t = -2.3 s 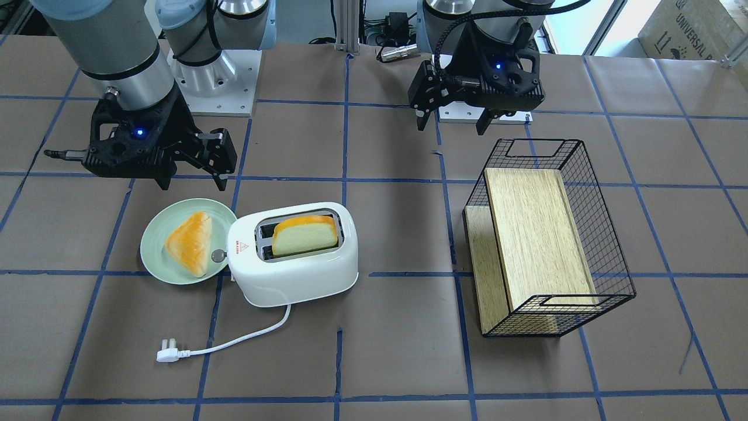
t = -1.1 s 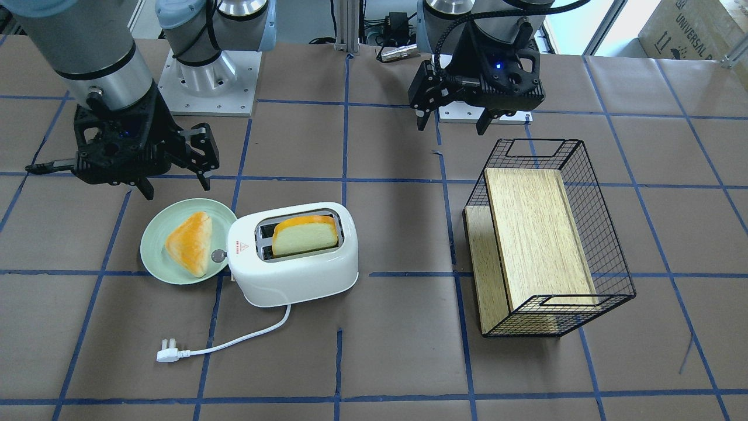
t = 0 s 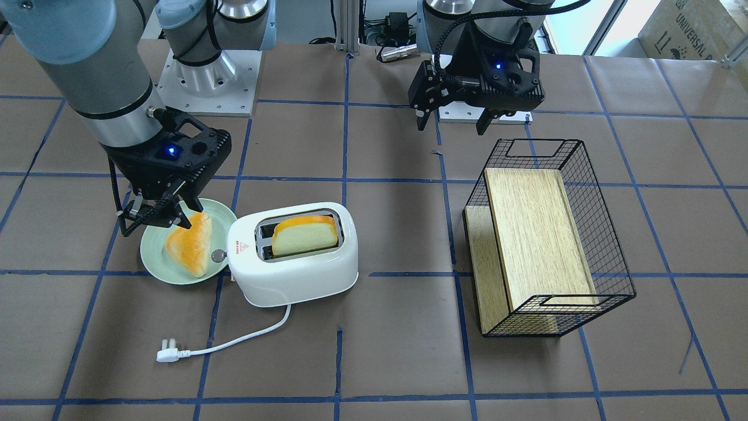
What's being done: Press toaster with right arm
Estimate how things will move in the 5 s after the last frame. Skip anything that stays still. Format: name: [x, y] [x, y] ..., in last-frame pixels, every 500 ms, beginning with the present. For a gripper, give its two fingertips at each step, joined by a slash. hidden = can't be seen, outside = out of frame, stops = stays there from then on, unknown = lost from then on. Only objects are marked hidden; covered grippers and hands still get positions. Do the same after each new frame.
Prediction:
left gripper: [199, 210]/[185, 227] [197, 230]/[188, 240] [198, 243]/[193, 249] [204, 244]/[199, 250] [209, 246]/[205, 252] [211, 248]/[207, 253] [211, 249]/[206, 255] [214, 251]/[210, 257] [217, 254]/[212, 260] stops

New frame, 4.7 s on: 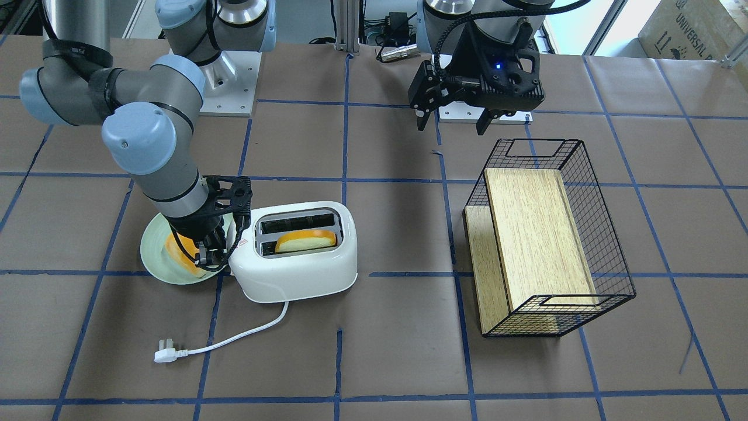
left gripper: [220, 258]/[215, 264] [218, 257]/[213, 263] [215, 256]/[211, 262] [212, 233]/[197, 247] [208, 204]/[180, 228] [204, 182]/[164, 210] [198, 173]/[148, 190] [197, 173]/[146, 186] [196, 173]/[145, 183] [194, 169]/[143, 175] [193, 167]/[142, 169]

